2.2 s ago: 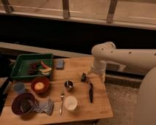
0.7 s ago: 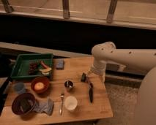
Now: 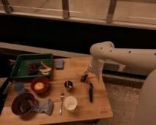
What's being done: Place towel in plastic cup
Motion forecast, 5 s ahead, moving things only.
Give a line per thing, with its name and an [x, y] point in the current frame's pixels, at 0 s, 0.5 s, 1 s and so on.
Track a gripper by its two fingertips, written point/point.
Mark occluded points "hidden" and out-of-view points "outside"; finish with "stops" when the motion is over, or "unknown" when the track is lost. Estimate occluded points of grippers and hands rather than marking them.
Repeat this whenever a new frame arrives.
robot's right gripper: [85, 74]/[101, 81] [72, 76]/[88, 80] [57, 83]/[74, 82] [46, 90]/[65, 85] [46, 91]/[64, 86] [38, 99]/[56, 91] [38, 103]/[55, 95] [39, 103]/[56, 95] [41, 104]/[57, 96] [40, 106]/[56, 98] [42, 107]/[53, 102]

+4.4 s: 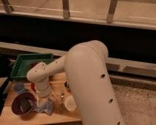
blue-gray towel: [44, 107] [44, 107] [44, 108] [44, 106] [45, 94] [40, 87] [35, 84] [32, 81] [20, 76] [17, 80] [15, 84]
robot's right gripper: [40, 105]/[57, 97] [40, 108]/[54, 101] [46, 105]/[49, 104] [48, 102]/[49, 101] [49, 88]/[50, 88] [37, 78]/[38, 77] [36, 77]/[37, 77] [35, 75]/[36, 75] [22, 70]/[24, 70] [11, 76]/[12, 75] [13, 78]/[14, 77]

